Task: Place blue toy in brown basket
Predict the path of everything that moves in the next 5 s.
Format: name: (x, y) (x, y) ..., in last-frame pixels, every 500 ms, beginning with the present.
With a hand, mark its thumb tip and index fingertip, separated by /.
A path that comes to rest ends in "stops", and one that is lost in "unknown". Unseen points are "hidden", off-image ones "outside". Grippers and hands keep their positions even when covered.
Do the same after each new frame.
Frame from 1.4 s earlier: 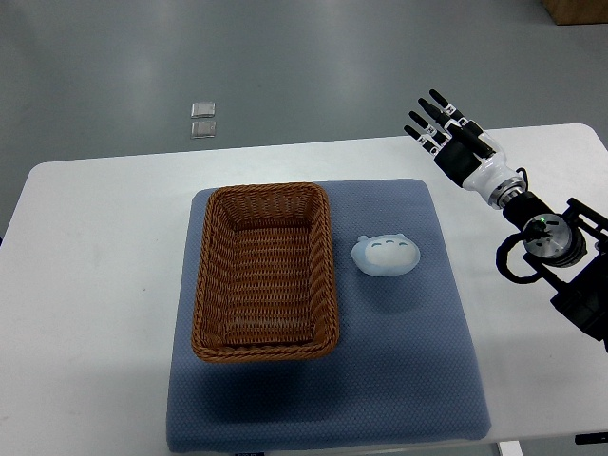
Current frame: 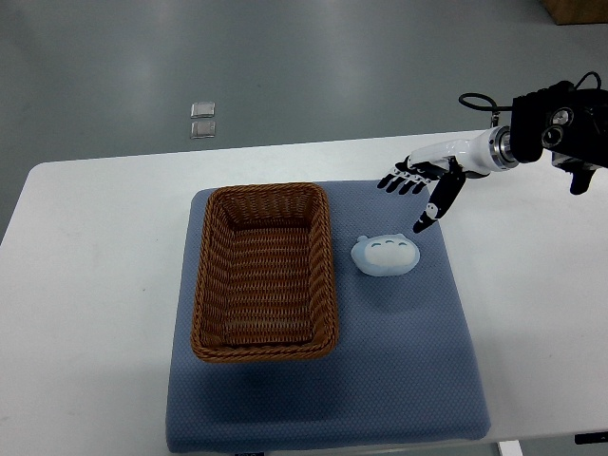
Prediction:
light blue plush toy: (386, 256) (386, 256) (386, 256) (388, 252) (391, 226) (338, 194) (274, 237) (273, 252) (273, 264) stops
five-fingered robot hand: (416, 230)/(380, 185) (395, 259)/(353, 218) (402, 273)/(360, 234) (404, 269)/(369, 232) (401, 234)/(384, 198) (352, 203)/(332, 165) (289, 244)/(263, 210) (292, 264)/(260, 227) (291, 276)/(254, 236) (280, 258)/(240, 211) (309, 165)/(281, 108)

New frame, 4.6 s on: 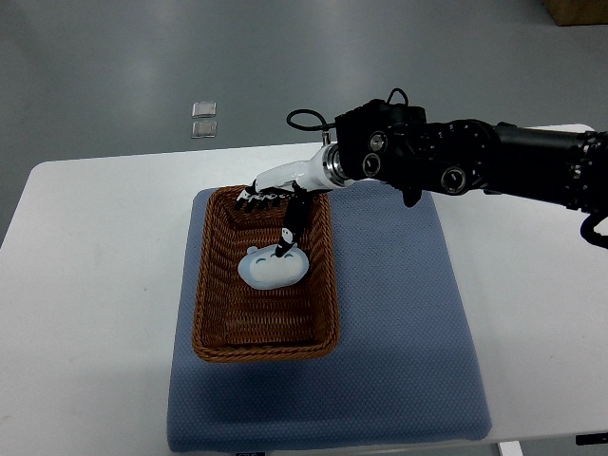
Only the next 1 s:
five-fingered robot hand: (278, 255)/(237, 206) (317, 143)/(292, 84) (424, 54)/(392, 13)

